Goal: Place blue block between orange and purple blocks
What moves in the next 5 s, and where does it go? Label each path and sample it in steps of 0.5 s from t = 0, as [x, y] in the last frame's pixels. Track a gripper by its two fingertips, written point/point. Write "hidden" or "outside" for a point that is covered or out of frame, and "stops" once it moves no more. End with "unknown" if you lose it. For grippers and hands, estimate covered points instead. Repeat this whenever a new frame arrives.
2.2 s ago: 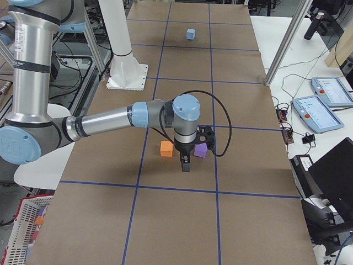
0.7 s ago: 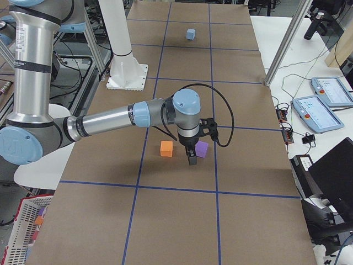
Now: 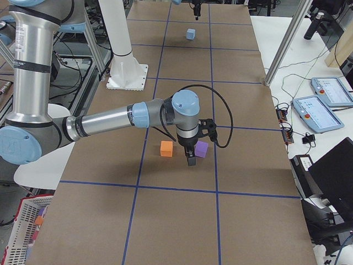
light blue block: [191, 34] [191, 34] [191, 35] [191, 36] [191, 47] [192, 58] [191, 69] [190, 73] [189, 75] hidden hidden
robot's left gripper: [199, 18]/[196, 22] [195, 28]/[191, 33] [192, 32]/[188, 37] [191, 35]/[189, 38] [196, 38]/[194, 41] [192, 55]/[191, 59] [191, 70]/[190, 74] [189, 70]/[189, 77] [197, 56]/[195, 64] [206, 35]/[202, 42] [200, 26]/[198, 34]
robot's right gripper: [187, 146]/[191, 164] [187, 146]/[191, 164] [187, 146]/[190, 164] [186, 146]/[190, 164] [186, 146]/[190, 164] [186, 147]/[190, 165] [186, 147]/[190, 165] [186, 146]/[191, 164] [190, 128]/[197, 146] [192, 92]/[200, 108] [193, 64]/[198, 78]

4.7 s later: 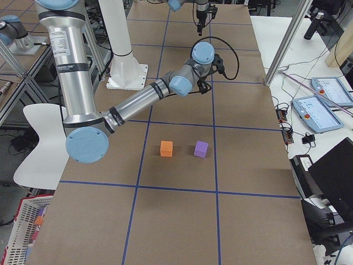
light blue block: hidden hidden hidden [189, 76] [189, 76] [189, 76] [192, 75] [197, 75] [198, 87] [193, 119] [189, 136]
robot's left gripper: [203, 30]/[200, 38] [199, 22]/[197, 30] [200, 5]/[197, 11] outside stops
robot's right gripper: [194, 76]/[201, 92] [190, 59]/[193, 71] [186, 61]/[188, 70] [189, 63]/[190, 71] [188, 67]/[190, 75] [189, 73]/[189, 80] [189, 74]/[190, 79] [197, 72]/[198, 78] [199, 96]/[201, 103] [191, 126]/[193, 134] [190, 139]/[190, 148]

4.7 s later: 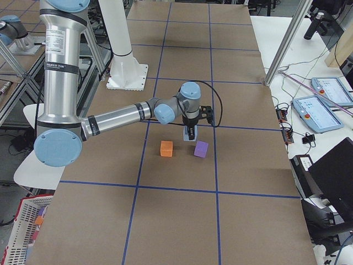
light blue block: [190, 133] [188, 139] [185, 145] [184, 146] [184, 146] hidden hidden hidden hidden hidden hidden
robot's right gripper: [190, 135]/[191, 143] [189, 140]/[189, 148] [185, 143]/[185, 151] [185, 140]/[186, 153] [191, 143]/[194, 158] [190, 159]/[194, 176] [186, 164]/[189, 182] stops

